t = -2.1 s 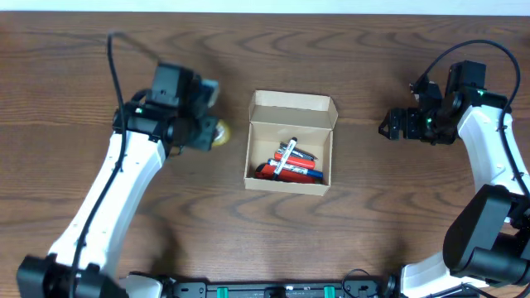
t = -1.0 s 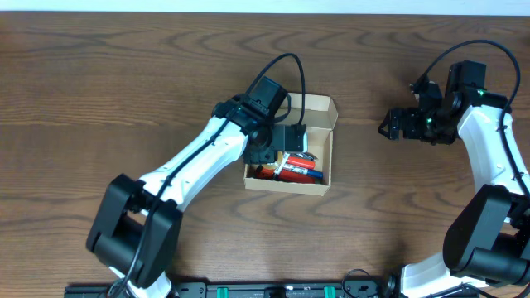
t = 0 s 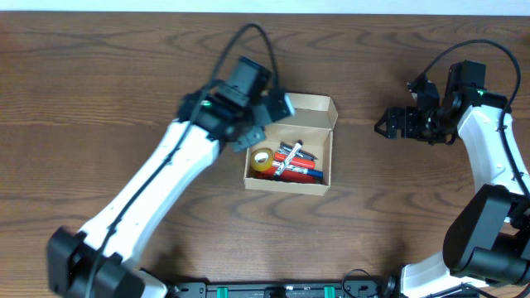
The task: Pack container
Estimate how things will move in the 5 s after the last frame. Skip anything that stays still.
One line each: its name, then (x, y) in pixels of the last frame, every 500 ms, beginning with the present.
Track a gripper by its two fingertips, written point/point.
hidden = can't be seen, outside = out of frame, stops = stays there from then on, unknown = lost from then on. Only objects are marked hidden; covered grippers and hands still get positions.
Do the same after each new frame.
cardboard box with hinged lid: (291, 143) (291, 143) (291, 143) (291, 143) (291, 143) (291, 142) (291, 142) (291, 142) (291, 142) (290, 139) (290, 130)
robot's left gripper: (249, 117)/(253, 127) (197, 121)/(198, 122) (205, 133)/(206, 133) (222, 136)/(223, 136) (237, 123)/(237, 123) (238, 119)/(239, 119) (237, 116)/(237, 116) (239, 112)/(240, 112) (243, 117)/(244, 117) (250, 121)/(250, 121) (255, 120)/(256, 120)
robot's right gripper: (379, 128)/(412, 132) (376, 126)/(376, 126) (357, 132)/(357, 132) (336, 136)/(336, 136) (331, 129)/(331, 129) (331, 120)/(331, 120) (331, 117)/(331, 117) (329, 123)/(329, 123) (328, 122)/(328, 122) (325, 118)/(325, 118) (316, 111)/(316, 111)

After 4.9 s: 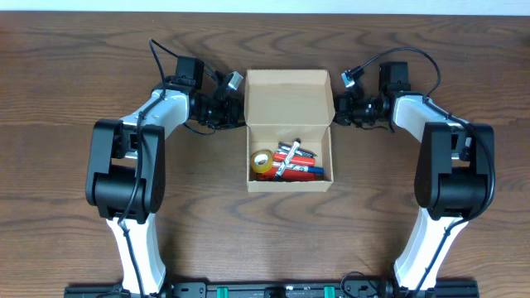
cardboard box with hinged lid: (290, 131) (292, 125) (294, 161) (293, 161) (292, 161) (292, 161) (292, 161) (292, 161) (293, 161) (297, 159) (299, 158)
robot's left gripper: (254, 120)/(255, 120) (258, 109)/(258, 109) (261, 95)/(261, 95) (242, 111)/(242, 111) (173, 120)/(175, 121) (163, 160)/(165, 160) (160, 176)/(164, 176) (160, 176)/(164, 176) (160, 177)/(165, 177) (161, 174)/(168, 174) (153, 133)/(180, 135)
robot's right gripper: (317, 112)/(317, 112) (314, 110)/(314, 110) (314, 110)/(314, 110) (320, 110)/(320, 110) (341, 104)/(341, 104) (308, 112)/(308, 112) (276, 164)/(276, 164) (290, 173)/(290, 173) (293, 184)/(293, 184) (307, 169)/(307, 169) (318, 95)/(335, 94)

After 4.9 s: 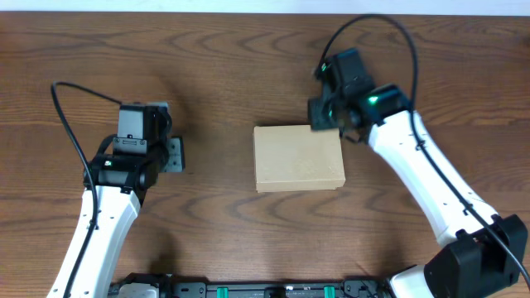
robot's left gripper: (154, 148)/(178, 148) (138, 94)/(182, 100) (123, 128)/(166, 123) (122, 183)/(166, 177) (121, 188)/(164, 182) (128, 219)/(170, 212) (129, 230)/(171, 223) stops
robot's right gripper: (313, 115)/(325, 114) (387, 41)/(430, 43) (405, 94)/(450, 99) (378, 174)/(421, 176) (376, 186)/(418, 188) (375, 188)/(418, 190) (377, 174)/(421, 173) (365, 169)/(408, 164) stops

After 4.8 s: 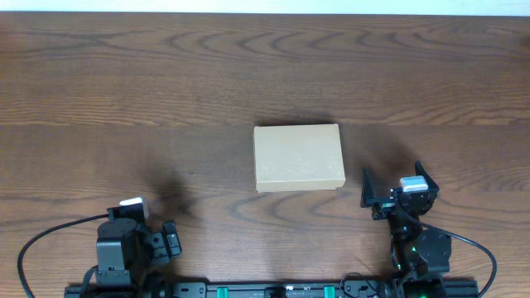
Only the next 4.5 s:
robot's left gripper: (129, 230)/(171, 223) (129, 230)/(171, 223) (125, 217)/(168, 210) (119, 171)/(162, 166) stops

